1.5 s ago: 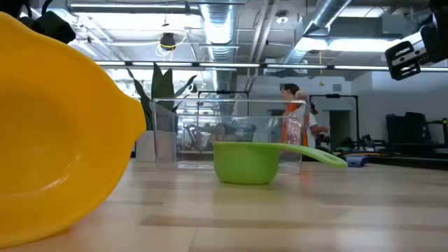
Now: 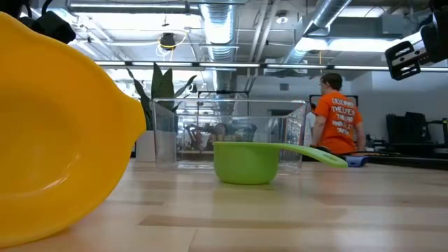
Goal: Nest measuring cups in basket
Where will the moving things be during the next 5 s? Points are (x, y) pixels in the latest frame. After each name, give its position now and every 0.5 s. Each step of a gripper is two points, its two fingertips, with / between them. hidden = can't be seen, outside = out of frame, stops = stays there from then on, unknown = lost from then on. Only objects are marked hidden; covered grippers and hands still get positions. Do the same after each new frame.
robot's left gripper: (103, 84)/(103, 84) (103, 84)/(103, 84) (112, 67)/(112, 67) (116, 49)/(116, 49) (115, 56)/(115, 55) (112, 66)/(113, 65) (112, 69)/(112, 68) (113, 19)/(113, 18) outside (101, 62)/(100, 55) (99, 110)/(87, 114)
robot's right gripper: outside/(441, 13) outside/(441, 13) outside outside outside outside (357, 55)/(356, 58) (349, 67)/(349, 71) (349, 74)/(349, 78) (351, 81)/(351, 85) (352, 84)/(351, 89)

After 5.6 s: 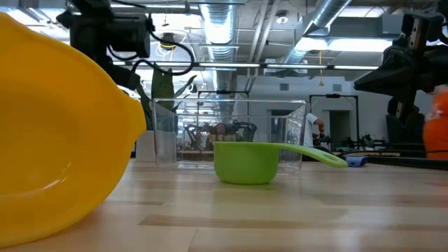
red measuring cup: hidden hidden hidden hidden (211, 74) (223, 115) (220, 139) (218, 148) stops
robot's left gripper: (97, 139)/(85, 140) (101, 147)/(90, 148) (86, 162)/(84, 162) (140, 78)/(140, 78) (219, 95)/(219, 95) (217, 136)/(217, 136) (210, 143)/(212, 144) (204, 99)/(205, 97) (156, 51)/(150, 46) outside outside

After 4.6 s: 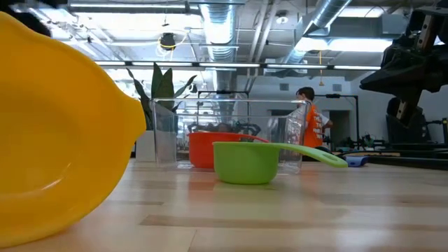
blue measuring cup: hidden hidden hidden hidden (175, 7) (194, 50) (219, 109) (215, 128) (213, 143) stops
robot's left gripper: outside outside outside outside (151, 12)/(151, 12) (218, 79)/(218, 79) (222, 126)/(222, 126) (216, 130)/(215, 130) (217, 110)/(216, 109) (263, 109)/(262, 110) (255, 129)/(254, 131)
robot's right gripper: (361, 83)/(360, 89) (361, 84)/(361, 90) (362, 84)/(361, 90) (362, 84)/(361, 90) (362, 82)/(361, 87) (367, 80)/(366, 85) (372, 78)/(371, 84) (372, 78)/(371, 84) (373, 81)/(372, 87) (373, 81)/(372, 87) (379, 80)/(377, 86)

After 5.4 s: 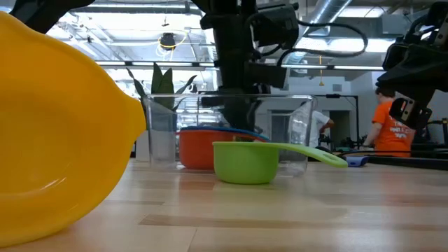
yellow measuring cup: (38, 133) (38, 133) (38, 133) (38, 133) (38, 133) (38, 133) (38, 133) (38, 133) (36, 136) (24, 153) (21, 157)
robot's left gripper: (250, 141)/(247, 143) (255, 112)/(252, 113) (214, 56)/(214, 55) outside outside outside outside outside (23, 72)/(23, 72) outside outside
robot's right gripper: (379, 79)/(377, 86) (379, 80)/(377, 86) (379, 80)/(377, 86) (373, 10)/(368, 17) outside outside/(363, 1) (377, 1)/(374, 5) (378, 6)/(376, 9) (378, 7)/(376, 9) (379, 11)/(378, 14) (383, 21)/(382, 23)

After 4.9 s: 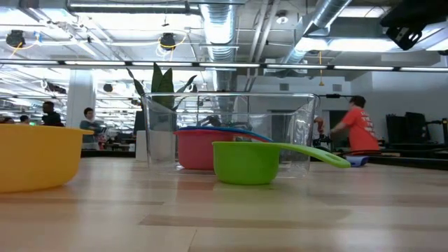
yellow measuring cup: (21, 157) (21, 157) (21, 157) (21, 157) (21, 157) (22, 157) (25, 158) (28, 158) (39, 159) (65, 158) (90, 157)
robot's left gripper: outside outside (64, 30)/(61, 17) (62, 26)/(61, 25) (55, 105)/(40, 100) (84, 123)/(62, 115) (67, 173)/(39, 176) (11, 178)/(22, 177) (50, 158)/(70, 153) (131, 87)/(134, 80) (144, 91)/(132, 90)
robot's right gripper: (383, 21)/(382, 23) (383, 21)/(382, 24) (384, 21)/(382, 24) (384, 16)/(382, 19) (377, 13)/(375, 18) (380, 19)/(378, 23) (381, 21)/(379, 25) (381, 22)/(379, 26) (385, 29)/(383, 33) (388, 35)/(386, 38) (391, 33)/(389, 37)

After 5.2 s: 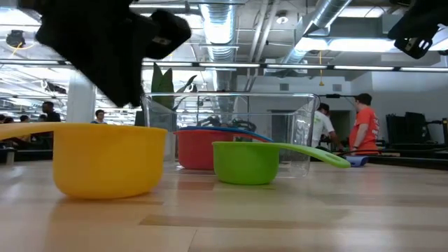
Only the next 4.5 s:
yellow measuring cup: (100, 157) (100, 157) (75, 156) (53, 157) (46, 157) (45, 157) (42, 156) (56, 125) (163, 35) (203, 73)
robot's left gripper: (136, 106)/(126, 107) (133, 169)/(130, 170) (77, 176)/(77, 176) (78, 129)/(78, 129) (117, 70)/(118, 65) (58, 119)/(49, 119) (53, 175)/(42, 181) (69, 159)/(69, 159) (186, 38)/(186, 38) (213, 80)/(213, 80)

